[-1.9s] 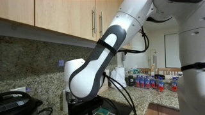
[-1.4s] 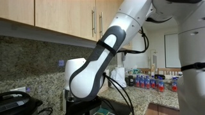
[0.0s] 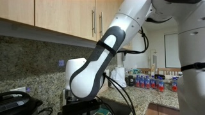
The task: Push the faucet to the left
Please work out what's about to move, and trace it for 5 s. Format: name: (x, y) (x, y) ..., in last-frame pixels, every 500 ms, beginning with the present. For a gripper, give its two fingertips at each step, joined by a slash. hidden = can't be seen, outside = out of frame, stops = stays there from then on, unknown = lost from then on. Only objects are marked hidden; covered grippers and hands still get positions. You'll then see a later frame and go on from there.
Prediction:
gripper: outside (104, 106)/(93, 109) (121, 92)/(113, 94) (122, 90)/(114, 92) (114, 87)/(105, 88) (116, 80)/(107, 81) (112, 78)/(104, 80) (109, 76)/(101, 79) (108, 76)/(101, 79) (108, 76)/(101, 79) (108, 75)/(101, 77)

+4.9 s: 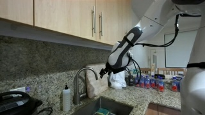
gripper: (108, 76)/(101, 78) (107, 73)/(101, 76) (106, 74)/(103, 77) (104, 75)/(101, 78) (101, 74)/(99, 76) (96, 74)/(95, 77) (95, 75)/(94, 77) (95, 75)/(94, 77) (95, 75)/(93, 78) (93, 76)/(91, 79) (94, 76)/(91, 79)

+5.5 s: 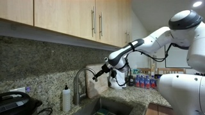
gripper: (97, 77)/(93, 79) (96, 78)/(92, 80) (99, 75)/(94, 77) (99, 72)/(93, 74) (95, 74)/(90, 75) (94, 77)/(89, 78) (93, 80)/(88, 82) (92, 80)/(87, 82) (88, 79)/(83, 82) (87, 80)/(81, 83) (84, 80)/(77, 84)

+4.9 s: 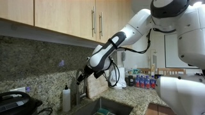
curved metal faucet: (79, 87) (79, 87) (78, 87) (77, 87) (77, 87) (76, 87) (75, 87) stops
gripper: (84, 80)/(78, 84) (80, 81)/(73, 85) (77, 81)/(70, 85) (75, 81)/(68, 85) (73, 81)/(65, 85) (69, 82)/(61, 86) (65, 84)/(56, 87) (62, 84)/(53, 87) (61, 84)/(52, 88) (64, 85)/(55, 88) (67, 85)/(58, 88)

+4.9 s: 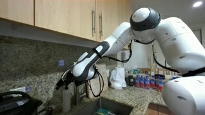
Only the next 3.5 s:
gripper: (66, 86)/(57, 89) (72, 84)/(63, 87) (85, 85)/(76, 89) (96, 88)/(88, 93) (107, 89)/(101, 95) (115, 82)/(109, 87) (121, 75)/(117, 80) (126, 73)/(121, 77)

